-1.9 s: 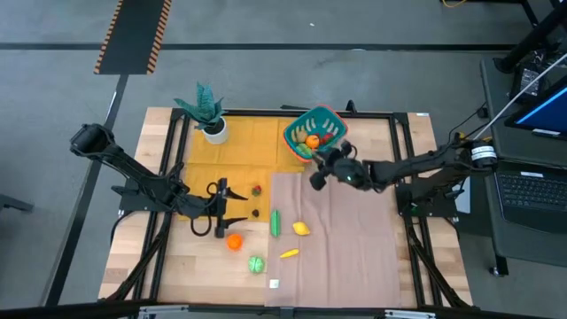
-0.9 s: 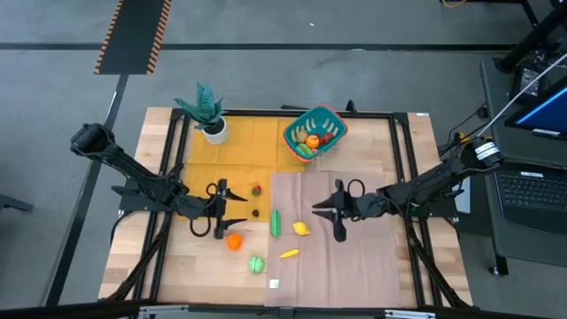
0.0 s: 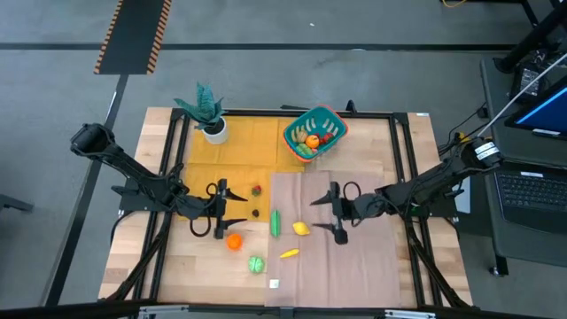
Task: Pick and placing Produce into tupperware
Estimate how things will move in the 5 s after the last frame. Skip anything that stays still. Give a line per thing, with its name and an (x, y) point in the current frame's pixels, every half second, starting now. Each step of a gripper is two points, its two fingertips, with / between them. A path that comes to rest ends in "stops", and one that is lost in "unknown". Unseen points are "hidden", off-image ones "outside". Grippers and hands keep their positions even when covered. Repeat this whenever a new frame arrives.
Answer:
robot's left gripper: (248, 201)/(247, 219) (248, 203)/(247, 221) (245, 213)/(242, 230) stops
robot's right gripper: (311, 224)/(310, 205) (309, 242)/(306, 222) (295, 247)/(294, 226) (293, 248)/(292, 227) (293, 247)/(292, 227) (291, 243)/(293, 223) (296, 242)/(299, 223) (296, 239)/(300, 221) (301, 239)/(303, 220) (302, 236)/(305, 218) (302, 234)/(304, 220)

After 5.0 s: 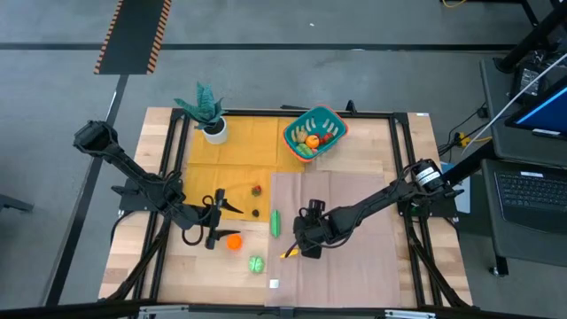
yellow lemon: hidden hidden hidden hidden (323, 188) (324, 190) (324, 187) (326, 165) (327, 147) (321, 136) (317, 129)
robot's left gripper: (244, 214)/(241, 231) (244, 214)/(241, 231) (244, 214)/(241, 231) (244, 212)/(241, 230) (245, 211)/(242, 228) (255, 201)/(251, 218) (254, 175)/(250, 192) (250, 155)/(252, 171) (247, 146)/(251, 161) stops
robot's right gripper: (302, 234)/(304, 220) (302, 233)/(304, 221) (301, 230)/(304, 218) (310, 199)/(315, 187) (318, 195)/(323, 185) (322, 197)/(324, 186) (320, 197)/(322, 185) (321, 170)/(326, 160) (324, 153)/(332, 145) (315, 139)/(322, 131) (314, 135)/(320, 128)

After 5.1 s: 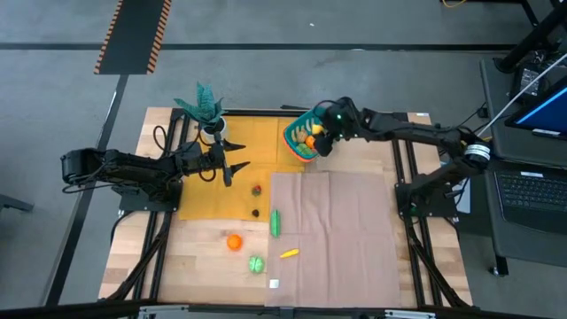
yellow lemon: (317, 129) (315, 128) (303, 136) (302, 138) hidden (302, 141) stops
robot's left gripper: (247, 147)/(250, 162) (246, 149)/(250, 164) (246, 150)/(250, 164) (246, 150)/(250, 164) (246, 149)/(250, 164) (246, 150)/(249, 165) (246, 162)/(247, 178) (245, 169)/(247, 185) (248, 177)/(252, 193) (252, 191)/(260, 205) (248, 191)/(257, 203)
robot's right gripper: (314, 136)/(320, 128) (312, 133)/(318, 126) (301, 142)/(306, 135) (299, 146)/(303, 139) (295, 144)/(302, 134) (296, 142)/(303, 131) (301, 167)/(303, 151) (303, 172)/(305, 157) (302, 182)/(303, 166) (303, 192)/(301, 175) (302, 194)/(301, 178)

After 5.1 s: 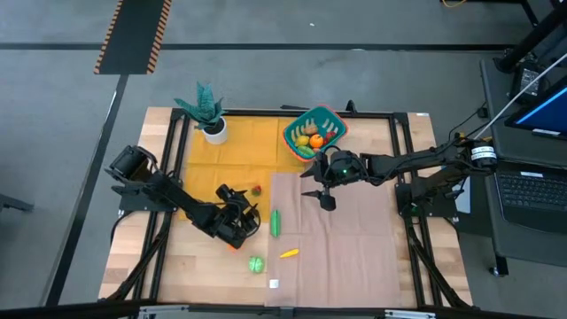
red strawberry: (256, 191) (256, 191) (256, 191) (256, 191) (256, 191) (257, 190) (258, 190) (259, 190) (260, 190) (264, 191) (268, 192)
robot's left gripper: (248, 191)/(257, 203) (249, 194)/(258, 206) (251, 190)/(259, 203) (254, 190)/(260, 201) (255, 191)/(259, 197) (255, 192)/(258, 197) (257, 194)/(257, 194) (257, 194)/(257, 194) (253, 194)/(253, 194) (254, 201)/(254, 201) (260, 193)/(260, 193)

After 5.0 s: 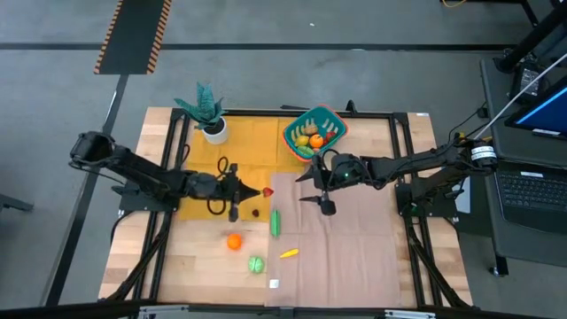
red strawberry: (268, 192) (270, 192) (283, 194) (290, 195) (295, 196) (300, 196) stops
robot's left gripper: (260, 193)/(260, 193) (262, 192)/(262, 192) (275, 194)/(275, 194) (288, 196)/(288, 196) (290, 196)/(290, 196) (293, 194)/(293, 194) (293, 196)/(293, 196) (293, 194)/(293, 194) (293, 194)/(293, 194) (293, 193)/(293, 195) (283, 189)/(282, 192)

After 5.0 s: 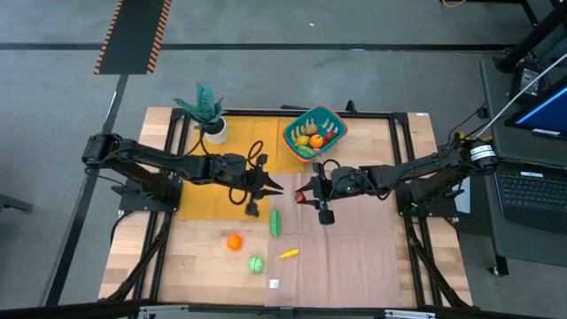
red strawberry: (300, 197) (303, 178) (305, 159) (308, 144) (311, 138) (314, 136) (317, 134) (315, 134) hidden hidden hidden
robot's left gripper: (283, 189)/(282, 192) (272, 187)/(272, 188) (257, 183)/(257, 184) stops
robot's right gripper: (298, 202)/(297, 193) (296, 196)/(296, 187) (296, 170)/(298, 162) (305, 144)/(311, 138) (308, 140)/(314, 135) (311, 140)/(315, 135) (316, 135)/(321, 130) (308, 139)/(312, 134) (297, 141)/(301, 136) (297, 143)/(303, 133) (300, 144)/(306, 135)

